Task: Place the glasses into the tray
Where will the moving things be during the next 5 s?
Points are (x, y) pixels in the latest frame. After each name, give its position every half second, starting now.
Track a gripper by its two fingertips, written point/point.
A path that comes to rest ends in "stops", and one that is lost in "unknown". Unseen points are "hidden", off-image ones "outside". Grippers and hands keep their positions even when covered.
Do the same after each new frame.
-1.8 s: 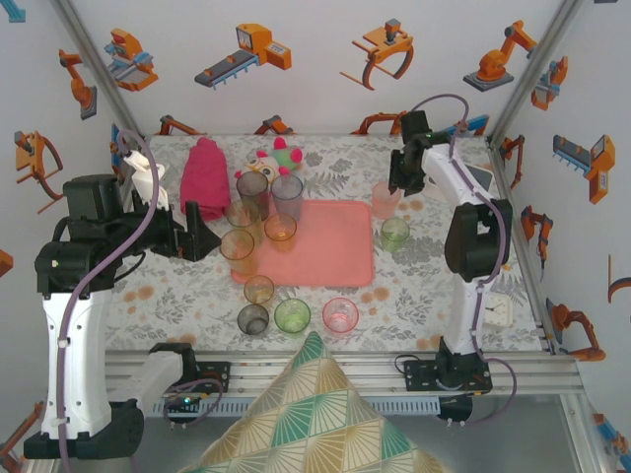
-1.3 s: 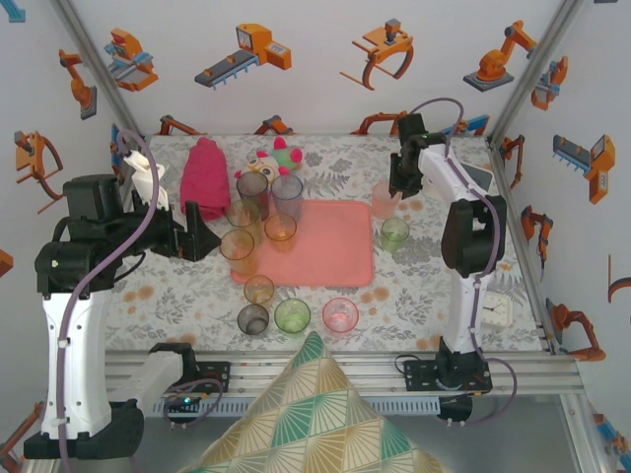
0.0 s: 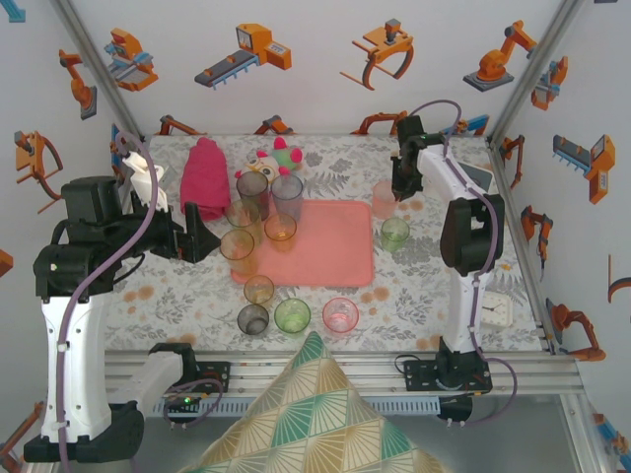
frosted pink glass: (385, 199) (389, 192) (387, 190) (366, 209) (330, 235) (301, 252) (292, 254) (283, 256) (276, 256) stops
robot's right gripper: (401, 186)/(404, 187) (404, 184)/(406, 184) (408, 174)/(411, 174) (382, 189)/(385, 189) (337, 221)/(340, 220) (310, 230)/(313, 229) (296, 235)/(298, 234) (290, 235)/(293, 234) (285, 236)/(287, 236) stops

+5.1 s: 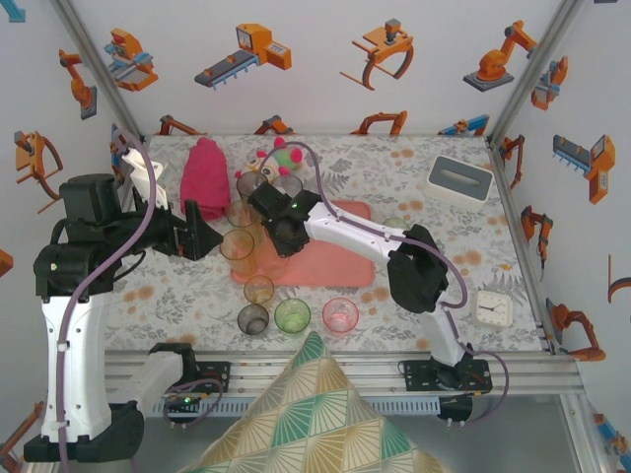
robot's left gripper: (186, 208)/(219, 218) (186, 208)/(219, 218) (186, 208)/(219, 219) (186, 208)/(219, 219) (186, 208)/(219, 218) (186, 207)/(219, 217) (186, 206)/(219, 217) (186, 206)/(219, 216) (202, 207)/(233, 222) stops
robot's right gripper: (282, 240)/(285, 239) (282, 241)/(286, 239) (281, 242)/(287, 239) (279, 242)/(288, 239) (279, 241)/(289, 237) (278, 237)/(288, 233) (287, 230)/(298, 225) (334, 254)/(345, 251) (356, 279)/(369, 277) (353, 288)/(366, 286) (348, 293)/(361, 291)

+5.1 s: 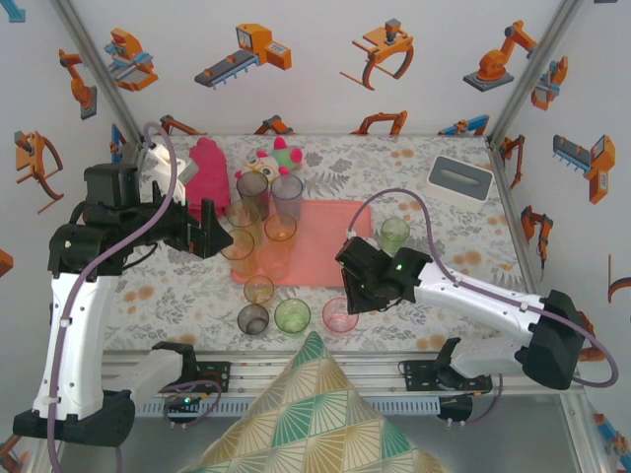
clear red glass: (340, 316) (340, 316) (340, 316) (340, 315) (340, 309) (341, 303) (347, 289) (348, 260) (336, 229) (326, 217) (320, 211)
robot's right gripper: (348, 294)/(361, 292) (345, 299)/(357, 297) (348, 300)/(355, 299) (351, 299)/(353, 299) (352, 293)/(355, 293) (353, 287)/(356, 286) (360, 274)/(363, 274) (363, 246)/(366, 245) (351, 216)/(354, 216) (338, 202)/(341, 201) (332, 194)/(335, 193)

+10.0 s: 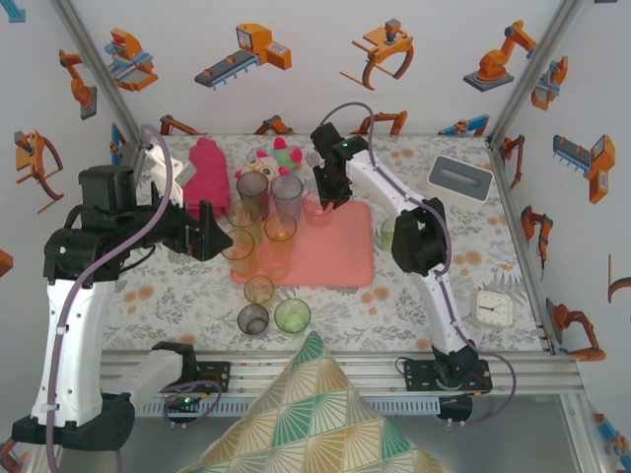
robot's right gripper: (324, 195)/(334, 194) (325, 196)/(335, 195) (324, 192)/(335, 191) (325, 186)/(336, 185) (334, 191)/(343, 190) (347, 232)/(350, 231) (340, 248)/(350, 246) (317, 268)/(329, 265) (305, 279)/(316, 275) (298, 284)/(309, 280) (297, 289)/(308, 284)

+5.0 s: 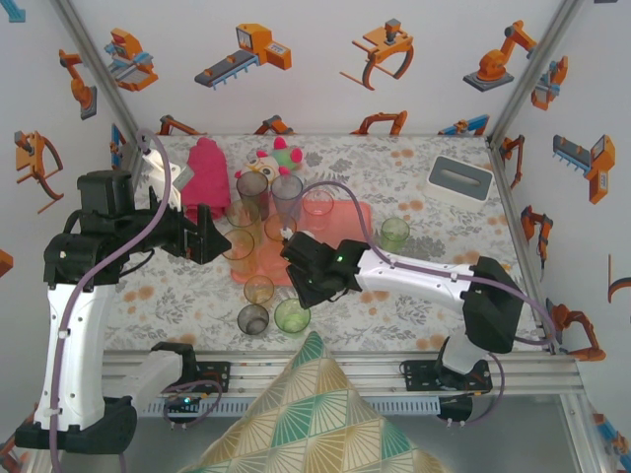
clear green glass: (293, 316) (293, 316) (293, 313) (293, 309) (299, 303) (309, 280) (333, 254) (334, 245) (327, 242) (320, 238) (315, 236)
robot's right gripper: (297, 288)/(308, 284) (296, 290)/(306, 286) (295, 292)/(303, 287) (300, 288)/(302, 287) (306, 285)/(307, 283) (315, 263)/(317, 262) (348, 232)/(351, 231) (349, 226)/(352, 226) (336, 218)/(339, 217) (331, 219)/(334, 219) (328, 219)/(331, 219)

